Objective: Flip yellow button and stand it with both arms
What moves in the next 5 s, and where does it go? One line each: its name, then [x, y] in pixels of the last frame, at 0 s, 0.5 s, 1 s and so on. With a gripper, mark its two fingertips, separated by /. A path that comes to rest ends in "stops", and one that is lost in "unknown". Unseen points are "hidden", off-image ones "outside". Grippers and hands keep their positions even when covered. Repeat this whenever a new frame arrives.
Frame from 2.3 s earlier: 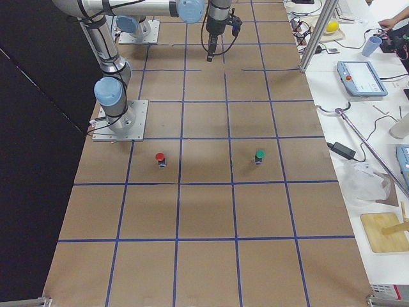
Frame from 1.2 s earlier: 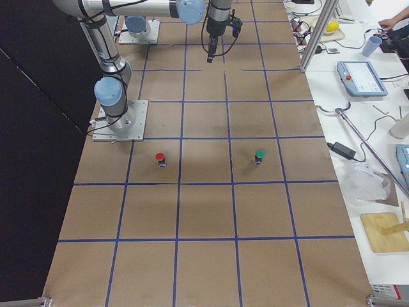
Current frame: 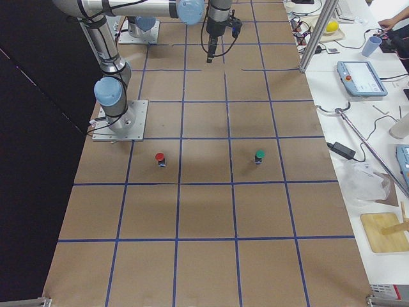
robot's left gripper: [209, 6]/[209, 12] [208, 7]/[208, 13] [208, 9]/[208, 11] [211, 10]/[211, 12] [215, 17]/[215, 18] [216, 21]/[216, 20] [217, 21]/[218, 19] [217, 18]/[218, 15] outside outside outside
robot's right gripper: [211, 50]/[209, 63] [211, 50]/[209, 63] [211, 50]/[209, 62] [215, 49]/[211, 61] [218, 45]/[209, 57] [222, 38]/[207, 49] [225, 28]/[208, 35] [227, 25]/[208, 30] [231, 20]/[212, 23] [233, 10]/[214, 11] outside

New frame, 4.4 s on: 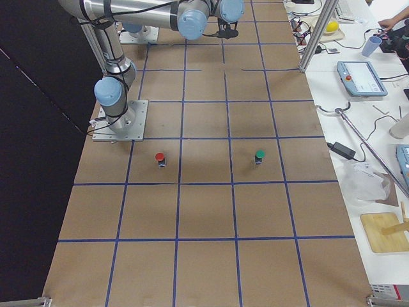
robot's right gripper: [233, 12]/[214, 13] outside outside outside outside outside outside outside outside stops

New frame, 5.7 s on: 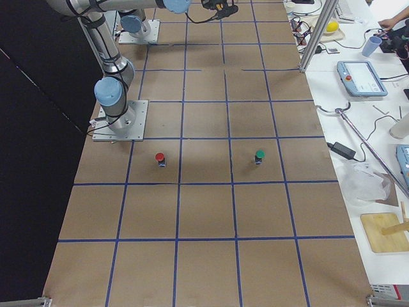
yellow push button: hidden hidden [220, 107] [219, 119] [216, 142] [216, 151] [215, 156] stops
robot's right gripper: [222, 4]/[214, 7] [220, 40]/[215, 47] [223, 80]/[222, 87] [220, 111]/[220, 119] [218, 134]/[218, 142] [216, 144]/[217, 152] [218, 149]/[218, 157] [217, 149]/[217, 157] [216, 148]/[217, 157] [215, 144]/[216, 162] [215, 142]/[214, 160]

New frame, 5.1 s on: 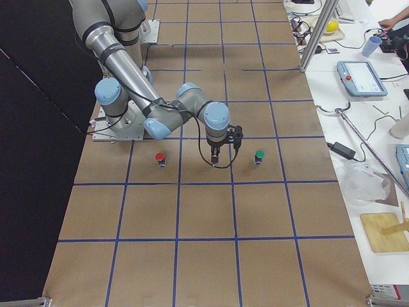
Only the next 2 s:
robot's right gripper: [217, 139]/[215, 158] [228, 111]/[224, 128] [224, 66]/[219, 81] [214, 43]/[210, 56] [210, 43]/[206, 55]

